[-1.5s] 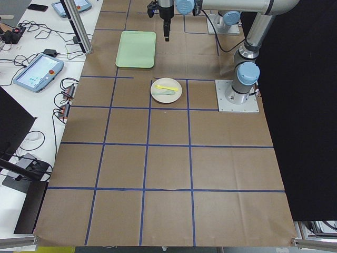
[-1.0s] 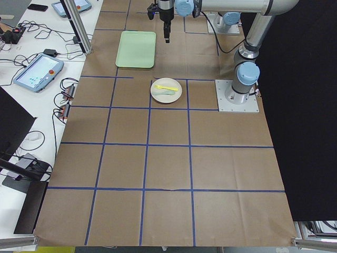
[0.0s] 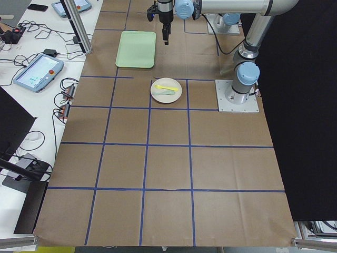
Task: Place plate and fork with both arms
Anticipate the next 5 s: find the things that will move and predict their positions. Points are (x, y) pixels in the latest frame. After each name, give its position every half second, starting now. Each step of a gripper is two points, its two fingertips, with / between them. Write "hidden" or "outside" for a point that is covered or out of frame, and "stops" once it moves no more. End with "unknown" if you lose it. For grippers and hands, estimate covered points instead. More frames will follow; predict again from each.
round cream plate: (166, 90) (166, 90) (166, 90) (166, 90) (166, 90) (166, 90) (166, 90) (166, 90) (166, 87) (163, 75) (157, 56)
yellow plastic fork: (166, 88) (166, 88) (166, 88) (166, 88) (166, 88) (166, 88) (166, 88) (166, 88) (166, 85) (163, 73) (158, 54)
robot's left gripper: (167, 45)/(169, 35) (167, 49)/(168, 40) (167, 59)/(168, 49) (168, 81)/(170, 70) (167, 98)/(169, 86) (167, 107)/(168, 95) (167, 108)/(168, 97) (167, 104)/(168, 100) (167, 102)/(167, 100) (164, 89)/(164, 88) (158, 66)/(158, 66)

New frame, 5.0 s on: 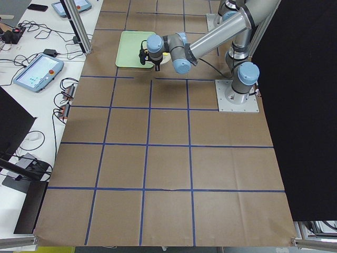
round cream plate: (157, 54) (146, 51) (136, 47) stops
yellow plastic fork: (157, 52) hidden hidden hidden hidden hidden (136, 47) stops
robot's left gripper: (157, 65)/(157, 64) (144, 57)/(144, 56) (138, 58)/(138, 57) (135, 58)/(135, 57) (136, 59)/(136, 54) (147, 56)/(148, 44) (166, 46)/(167, 35) (175, 43)/(176, 33) (175, 44)/(176, 34) (174, 47)/(175, 36) (174, 48)/(175, 38)
robot's right gripper: outside outside outside outside outside outside outside outside (149, 15)/(150, 8) (141, 34)/(142, 26) (139, 42)/(139, 37)

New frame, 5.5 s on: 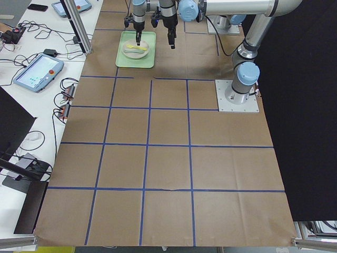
yellow plastic fork: (136, 47) (136, 47) (136, 47) (136, 47) (135, 47) (134, 44) (135, 39) (136, 36) stops
robot's right gripper: (138, 45)/(139, 40) (138, 47)/(139, 43) (138, 49)/(139, 44) (138, 49)/(139, 45) (138, 49)/(139, 47) (136, 47)/(137, 45) (138, 41)/(138, 39) (139, 34)/(139, 32) (140, 36)/(141, 35) (139, 35)/(140, 28) (144, 19)/(144, 11)

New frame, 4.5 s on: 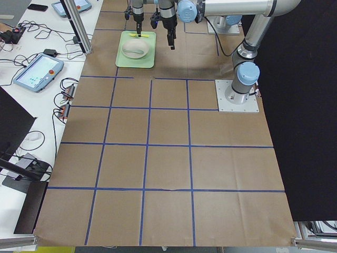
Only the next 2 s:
robot's right gripper: (139, 35)/(140, 28) (144, 19)/(144, 11) outside outside outside

